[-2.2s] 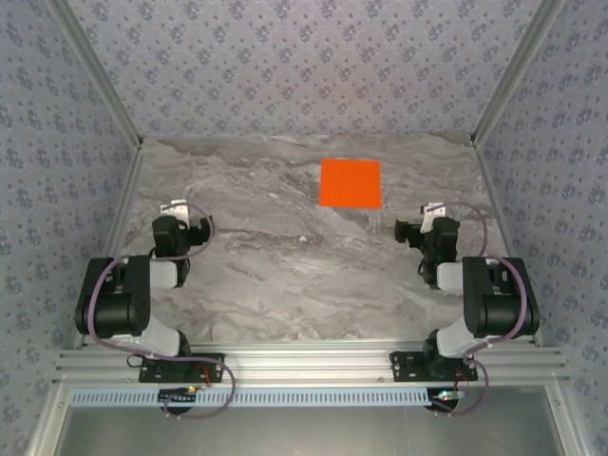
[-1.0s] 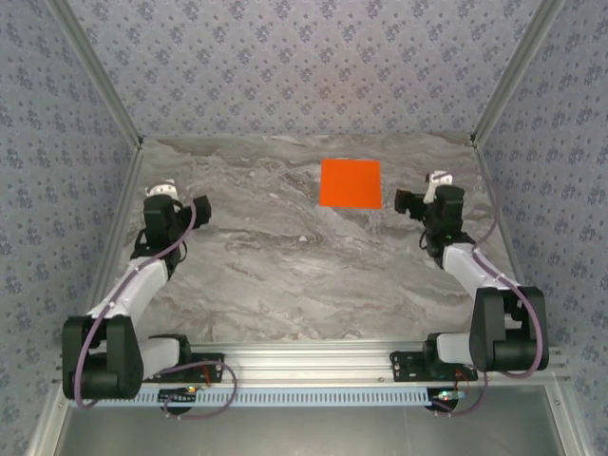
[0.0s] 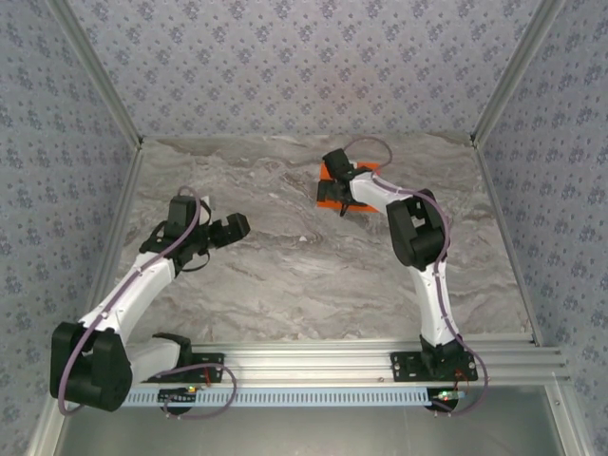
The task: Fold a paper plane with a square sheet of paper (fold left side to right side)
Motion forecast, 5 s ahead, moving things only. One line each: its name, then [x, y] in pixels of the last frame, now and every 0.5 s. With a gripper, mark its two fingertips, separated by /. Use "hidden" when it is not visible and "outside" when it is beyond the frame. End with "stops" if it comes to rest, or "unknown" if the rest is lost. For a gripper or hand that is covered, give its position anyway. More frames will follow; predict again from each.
orange paper sheet: [349, 187] [329, 218] [309, 248] [309, 248] [309, 248] [307, 248] [302, 248] [308, 234] [308, 217] [297, 209] [301, 235]
robot's left gripper: [219, 237]/[245, 225] [218, 237]/[244, 226] [227, 248]/[251, 234] [267, 262]/[283, 251] [279, 264]/[295, 254] [279, 263]/[294, 254] [278, 262]/[293, 253] [252, 234]/[267, 221] [266, 212]/[275, 207] [283, 206]/[287, 207] [287, 224]/[287, 224]
robot's right gripper: [325, 196]/[355, 199] [305, 237]/[336, 238] [286, 266]/[319, 262] [308, 238]/[340, 239] [310, 235]/[341, 236] [302, 242]/[332, 241] [306, 249]/[321, 249] [309, 242]/[315, 242] [313, 216]/[316, 215] [308, 220]/[310, 217] [332, 222]/[353, 222]

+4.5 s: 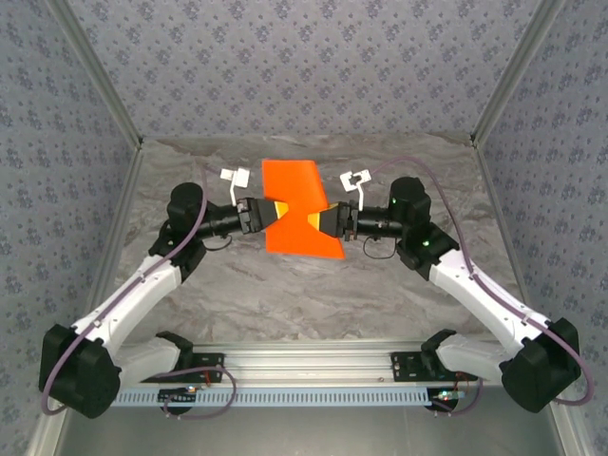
orange paper sheet: [297, 209] [302, 236] [306, 256] [308, 256] [312, 256] [317, 255] stops
robot's left gripper: [283, 206]/[287, 207] [287, 221]/[287, 221] [284, 251]/[284, 251] [282, 249]/[290, 244] [300, 243]/[309, 238] [307, 243]/[313, 239] [309, 242]/[312, 240] [298, 244]/[308, 240] [303, 255]/[315, 251] stops
robot's right gripper: [308, 219]/[310, 217] [330, 222]/[350, 221] [338, 244]/[345, 245] [332, 264]/[335, 265] [330, 262]/[334, 263] [322, 240]/[333, 244] [315, 248]/[318, 249] [326, 253]/[326, 254] [334, 256]/[334, 256] [337, 246]/[349, 249] [348, 245]/[362, 249]

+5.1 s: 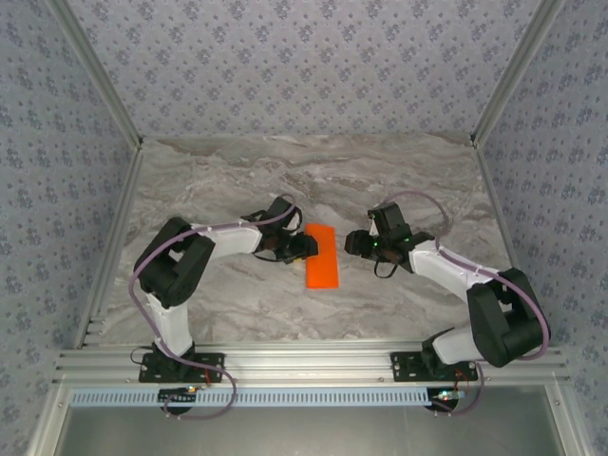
robot's left gripper: [305, 258]/[316, 254] [305, 258]/[316, 254] [305, 258]/[316, 255] [305, 258]/[316, 255] [305, 258]/[315, 255] [305, 258]/[316, 255] [305, 258]/[316, 255] [305, 258]/[316, 255] [304, 258]/[317, 255] [299, 241]/[311, 238] [320, 251]/[326, 249]
robot's right gripper: [348, 245]/[362, 249] [347, 247]/[362, 251] [346, 248]/[360, 252] [344, 250]/[358, 254] [343, 250]/[357, 253] [339, 251]/[353, 254] [335, 256]/[348, 259] [332, 259]/[336, 261] stops

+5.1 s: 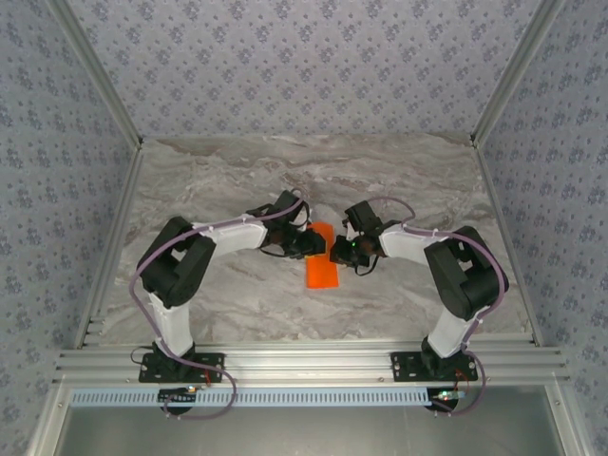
robot's left gripper: [318, 255]/[324, 253] [310, 262]/[315, 260] [299, 258]/[304, 255] [313, 254]/[318, 253] [313, 255]/[318, 253] [313, 255]/[319, 253] [313, 253]/[320, 251] [312, 268]/[319, 266] [308, 283]/[314, 283] [306, 295]/[312, 295] [308, 269]/[315, 268]
robot's right gripper: [332, 261]/[336, 262] [332, 261]/[336, 262] [331, 261]/[335, 262] [331, 261]/[335, 262] [328, 244]/[332, 245] [321, 242]/[324, 243] stops

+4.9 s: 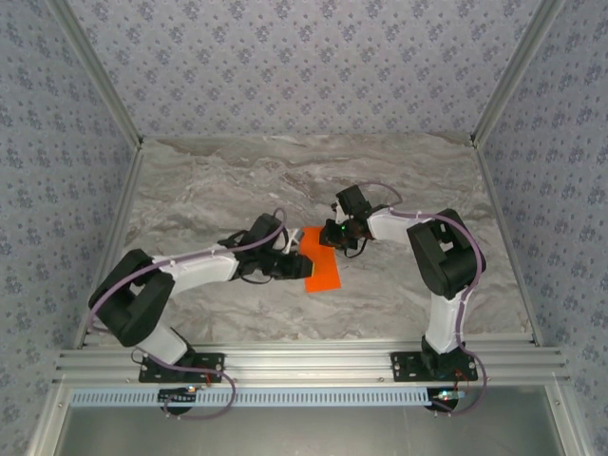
robot's left gripper: [306, 274]/[313, 273] [313, 270]/[319, 269] [312, 272]/[318, 271] [313, 272]/[319, 271] [318, 262]/[325, 261] [316, 258]/[323, 257] [309, 249]/[316, 247] [305, 234]/[311, 232] [300, 222]/[308, 219] [283, 210]/[293, 207] [308, 235]/[318, 232]
robot's right gripper: [320, 244]/[324, 245] [320, 244]/[323, 245] [322, 235]/[329, 236] [333, 275]/[337, 276] [334, 280]/[337, 281] [334, 280]/[338, 281] [335, 280]/[338, 280] [333, 276]/[336, 276] [332, 275]/[336, 276] [324, 268]/[338, 269] [338, 254]/[357, 258]

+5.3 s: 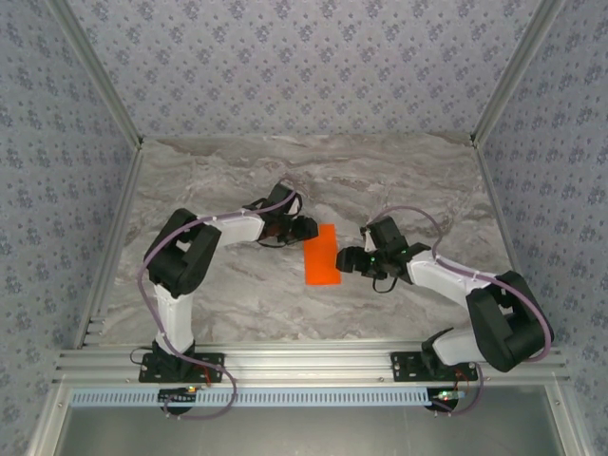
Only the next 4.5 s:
robot's left gripper: [305, 237]/[315, 234] [305, 237]/[316, 234] [306, 236]/[316, 233] [307, 236]/[317, 233] [306, 237]/[318, 233] [297, 237]/[313, 238] [316, 276]/[336, 288] [323, 268]/[343, 282] [324, 266]/[339, 278] [330, 269]/[335, 274]
robot's right gripper: [338, 264]/[358, 268] [337, 257]/[354, 263] [331, 255]/[345, 262] [327, 260]/[340, 267] [325, 257]/[335, 264] [324, 245]/[333, 251] [322, 238]/[330, 245] stops

